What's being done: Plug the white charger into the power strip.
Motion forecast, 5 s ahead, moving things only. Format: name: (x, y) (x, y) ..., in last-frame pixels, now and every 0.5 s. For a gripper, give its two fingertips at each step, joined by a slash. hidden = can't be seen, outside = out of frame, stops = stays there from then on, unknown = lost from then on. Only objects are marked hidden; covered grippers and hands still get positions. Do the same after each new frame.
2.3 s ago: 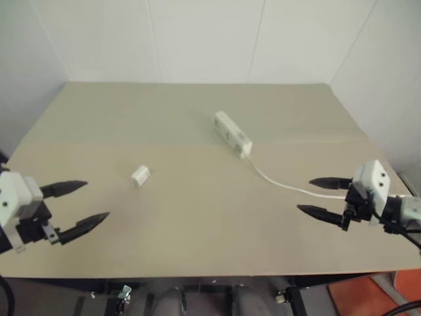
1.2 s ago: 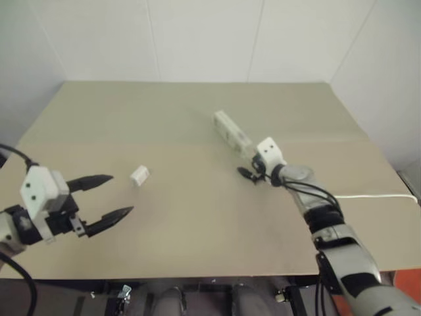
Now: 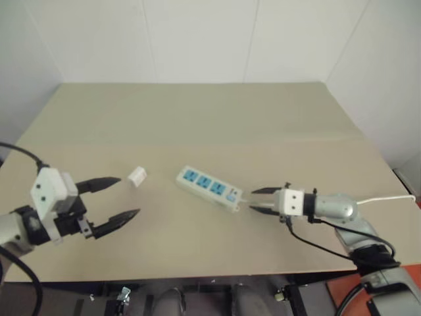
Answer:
white power strip with blue sockets: (210, 188) (210, 188) (210, 188) (208, 188) (203, 191) (202, 198) (199, 209) (195, 213) stops
white charger: (139, 176) (139, 176) (139, 176) (138, 176) (134, 177) stops
left gripper: (121, 179)/(141, 209) (123, 180)/(141, 210) (123, 179)/(141, 210) (125, 178)/(143, 209) (125, 177)/(143, 209) (122, 174)/(139, 205) (116, 144)/(138, 170) (110, 140)/(137, 152) (108, 160)/(137, 165) (114, 172)/(141, 177) (121, 178)/(148, 185)
right gripper: (251, 192)/(249, 207) (250, 178)/(239, 198) (231, 180)/(217, 199) (229, 183)/(214, 202) (224, 186)/(210, 205) (222, 190)/(213, 211) (218, 197)/(213, 222) (214, 199)/(211, 225) stops

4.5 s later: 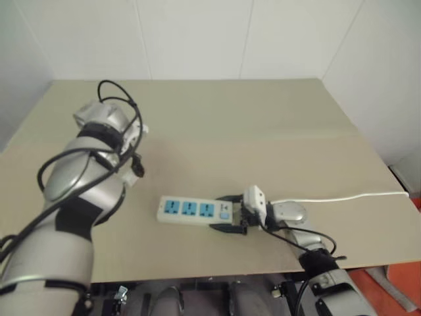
white charger: (130, 178) (130, 178) (132, 176) (143, 162) (172, 124) (205, 151) (209, 180) (210, 196) (212, 203) (214, 207) (214, 209)
left gripper: (114, 172)/(141, 177) (121, 178)/(148, 185) (127, 175)/(146, 181) (141, 155)/(155, 160) (174, 110)/(184, 116) (212, 136)/(217, 149) (219, 166)/(221, 179) (220, 185)/(221, 198) (221, 192)/(222, 205) (223, 196)/(225, 209) (224, 199)/(226, 211)

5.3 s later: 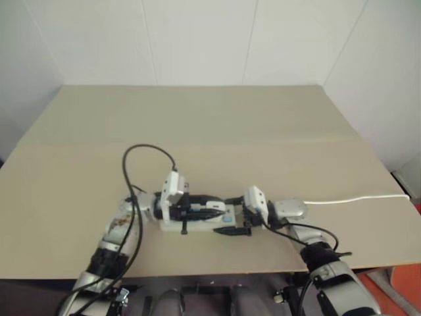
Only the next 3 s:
white charger: (215, 211) (213, 212) (210, 214) (206, 215) (208, 215) (209, 216) (216, 217)
left gripper: (224, 200)/(226, 213) (222, 202)/(224, 214) (218, 204)/(220, 216) (211, 206)/(212, 220) (194, 198)/(196, 219) (173, 179)/(178, 207) (155, 181)/(162, 208)
right gripper: (218, 203)/(213, 230) (217, 203)/(212, 230) (216, 204)/(211, 231) (214, 205)/(210, 231) (216, 205)/(211, 231) (219, 206)/(215, 232) (239, 208)/(235, 235)

